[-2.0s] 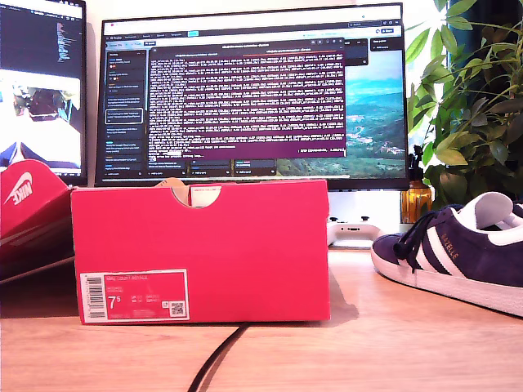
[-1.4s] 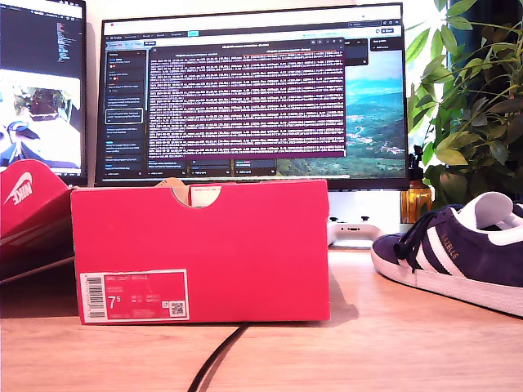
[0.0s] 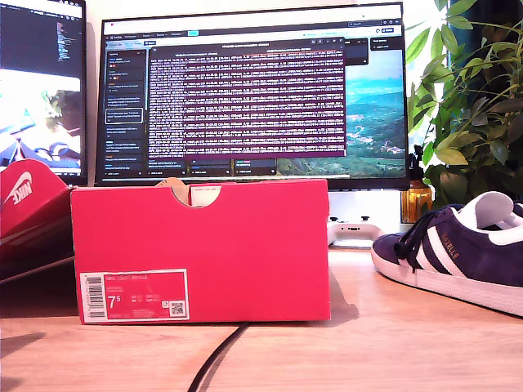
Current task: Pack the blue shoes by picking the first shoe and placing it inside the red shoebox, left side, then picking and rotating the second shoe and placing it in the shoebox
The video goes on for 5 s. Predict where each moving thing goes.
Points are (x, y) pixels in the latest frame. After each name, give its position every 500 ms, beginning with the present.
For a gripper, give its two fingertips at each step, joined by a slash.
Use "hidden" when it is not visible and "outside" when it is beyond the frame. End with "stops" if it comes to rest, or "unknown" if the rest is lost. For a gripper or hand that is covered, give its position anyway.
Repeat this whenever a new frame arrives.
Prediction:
blue sneaker with white stripes: (466, 256) (466, 256) (466, 256) (466, 256) (466, 256) (467, 256) (469, 250) (467, 217) (389, 136) (356, 122) (264, 114)
red Nike shoebox: (173, 247) (179, 246) (185, 246) (186, 246) stops
left gripper: outside outside (84, 217)/(84, 212) (86, 218)/(86, 212) (87, 219)/(87, 213) (87, 220)/(87, 215) (87, 220)/(87, 215) (87, 220)/(87, 215) (83, 231)/(82, 223) (84, 230)/(83, 223) (89, 212)/(89, 206)
right gripper: outside outside (509, 174)/(521, 166) (483, 199)/(516, 193) (462, 231)/(509, 224) (464, 264)/(501, 251) (465, 269)/(488, 254) (441, 229)/(462, 219) (351, 119)/(381, 131) (319, 102)/(347, 117) (229, 90)/(257, 109)

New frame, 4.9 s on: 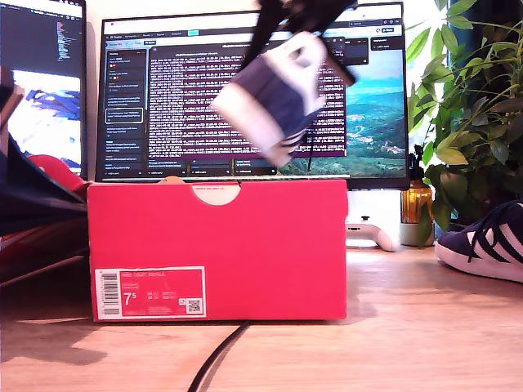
blue sneaker with white stripes: (275, 101) (222, 166) (204, 212) (197, 225) (193, 235) (192, 237) (193, 243) (195, 248) stops
left gripper: (88, 212)/(88, 206) (92, 211)/(92, 205) (94, 211)/(94, 205) (94, 212)/(94, 207) (93, 218)/(93, 212) (92, 220)/(92, 215) (90, 228)/(90, 222) (88, 236)/(87, 228) (80, 254)/(79, 247) (66, 288)/(65, 280) (54, 317)/(52, 310)
right gripper: (239, 75)/(266, 95) (189, 147)/(217, 166) (186, 194)/(208, 207) (177, 207)/(198, 219) (158, 202)/(189, 223) (154, 191)/(183, 212) (152, 188)/(184, 209) (184, 154)/(222, 180) (261, 120)/(302, 141) (356, 111)/(405, 118) (439, 103)/(496, 97)

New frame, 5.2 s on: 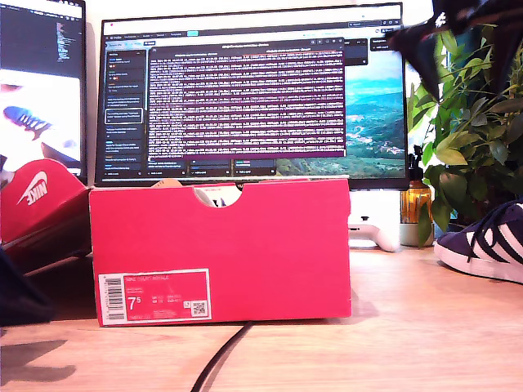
blue sneaker with white stripes: (503, 245) (503, 245) (503, 245) (503, 245) (497, 230) (470, 167) (443, 103) (387, 53) (320, 66) (298, 125) (293, 172)
left gripper: (54, 317)/(52, 310) (54, 318)/(52, 311) (54, 318)/(52, 312) (54, 318)/(52, 312) (54, 318)/(52, 312) (54, 318)/(53, 312) (55, 318)/(53, 312) (54, 318)/(52, 312) (60, 293)/(58, 285) (78, 237)/(78, 230) (89, 208)/(89, 201)
right gripper: (439, 103)/(496, 97) outside outside outside outside outside outside (454, 38)/(441, 32) (372, 42)/(362, 37) (327, 97)/(322, 91) (307, 145)/(304, 138)

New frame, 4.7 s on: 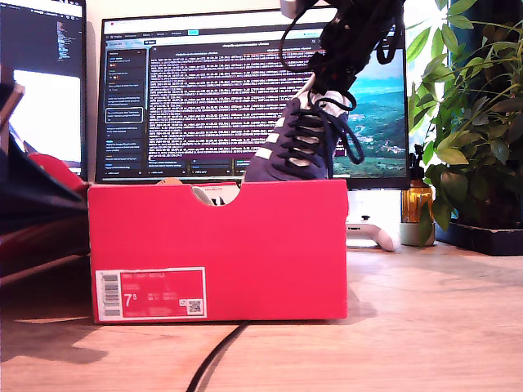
blue sneaker with white stripes: (296, 154) (291, 185) (286, 216) (284, 247) (282, 253) stops
left gripper: (88, 212)/(88, 205) (90, 205)/(90, 199) (92, 198)/(92, 193) (92, 198)/(92, 193) (86, 215)/(85, 208) outside outside outside outside outside outside
right gripper: (315, 126)/(311, 119) (302, 158)/(299, 150) (290, 189)/(288, 181) (273, 144)/(269, 140) (290, 138)/(284, 133) (313, 140)/(313, 136) (332, 135)/(335, 134) (346, 86)/(350, 85) (398, 55)/(403, 54) (405, 42)/(410, 41) (413, 29)/(418, 29)

